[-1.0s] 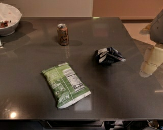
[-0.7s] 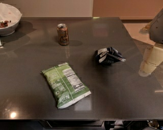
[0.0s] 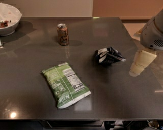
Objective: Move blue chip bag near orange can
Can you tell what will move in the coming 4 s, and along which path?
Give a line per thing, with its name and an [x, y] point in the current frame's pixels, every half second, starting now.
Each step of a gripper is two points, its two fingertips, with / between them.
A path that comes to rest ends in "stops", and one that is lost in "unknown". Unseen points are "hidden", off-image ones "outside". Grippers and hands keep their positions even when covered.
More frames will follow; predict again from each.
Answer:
blue chip bag: [110, 56] [110, 56] [110, 56] [109, 56] [108, 55] [104, 52] [98, 48] [91, 44] [84, 40]
robot gripper: [133, 75]/[134, 35] [125, 74]/[128, 38] [119, 72]/[123, 41] [115, 67]/[118, 44] [111, 59]/[113, 50] [107, 52]/[109, 46] [101, 47]/[102, 42] [93, 43]/[95, 38] [86, 38]/[88, 34]

